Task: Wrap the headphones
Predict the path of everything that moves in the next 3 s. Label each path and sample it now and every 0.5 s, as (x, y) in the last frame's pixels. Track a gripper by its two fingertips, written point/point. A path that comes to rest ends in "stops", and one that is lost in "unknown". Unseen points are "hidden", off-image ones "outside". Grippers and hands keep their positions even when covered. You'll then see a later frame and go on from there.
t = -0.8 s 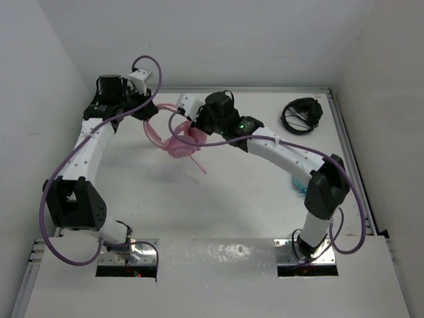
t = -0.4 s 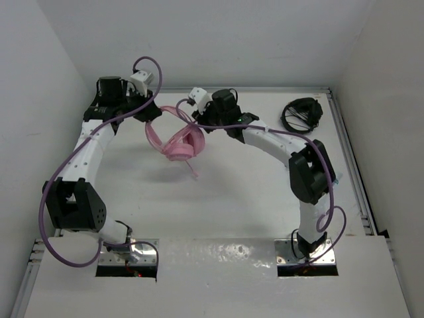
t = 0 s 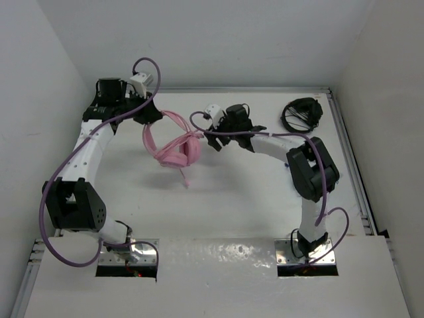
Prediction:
pink headphones: (173, 140) (173, 140) (154, 135) (136, 130) (130, 129) stops
robot's left gripper: (160, 114)/(161, 115) (158, 115)/(159, 115) (119, 101)/(119, 100) (107, 125)/(109, 123) (87, 129)/(103, 120) (82, 168)/(105, 164) (75, 172)/(98, 166)
robot's right gripper: (210, 141)/(219, 130) (227, 152)/(240, 140) (228, 154)/(244, 142) (227, 154)/(242, 143) (230, 155)/(247, 145) (252, 165)/(273, 164) (258, 164)/(280, 164)

